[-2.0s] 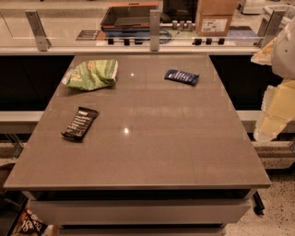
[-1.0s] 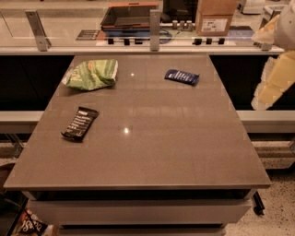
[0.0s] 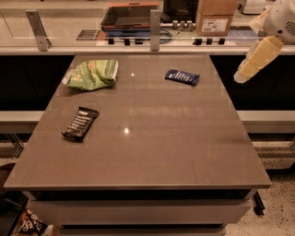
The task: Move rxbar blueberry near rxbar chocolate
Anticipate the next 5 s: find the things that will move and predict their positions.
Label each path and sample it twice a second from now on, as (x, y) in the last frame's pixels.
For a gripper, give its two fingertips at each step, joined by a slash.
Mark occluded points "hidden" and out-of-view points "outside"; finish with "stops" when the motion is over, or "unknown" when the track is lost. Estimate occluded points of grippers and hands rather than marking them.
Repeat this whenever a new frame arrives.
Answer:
robot gripper: (238, 80)/(250, 24) (229, 79)/(246, 29) (222, 79)/(241, 36) (220, 80)/(239, 39) (219, 80)/(236, 42) (211, 83)/(229, 50) (203, 84)/(222, 53) (195, 86)/(214, 56) (189, 88)/(207, 59) (185, 88)/(203, 61) (183, 88)/(201, 63)

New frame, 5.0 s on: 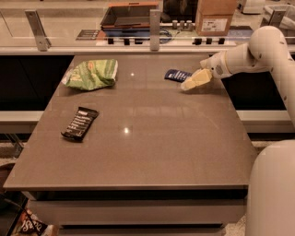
blue rxbar blueberry bar: (182, 77) (182, 77) (182, 77) (182, 77) (182, 77) (184, 74) (184, 73) (188, 68) (191, 67) (183, 74) (170, 86)
robot gripper: (183, 88)/(201, 63) (178, 88)/(195, 63) (175, 86)/(192, 64) (174, 84)/(188, 65) (175, 80)/(185, 66) (178, 76)/(183, 67) (179, 74)/(183, 65) (183, 70)/(186, 60) (185, 68)/(188, 58) (177, 76)/(179, 65) (164, 88)/(165, 76)

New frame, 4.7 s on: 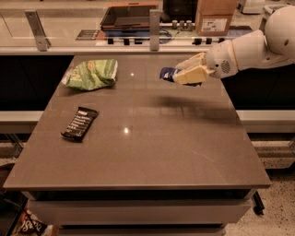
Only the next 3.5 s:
blue rxbar blueberry bar: (181, 77) (165, 91) (149, 102) (136, 112) (125, 119) (121, 122) (118, 124) (118, 127)
robot gripper: (175, 79)/(177, 67) (158, 93)/(160, 80) (142, 106)/(143, 92) (129, 116)/(128, 101) (118, 124)/(118, 109) (115, 127)/(114, 112) (112, 129)/(111, 114) (111, 132)/(110, 118)

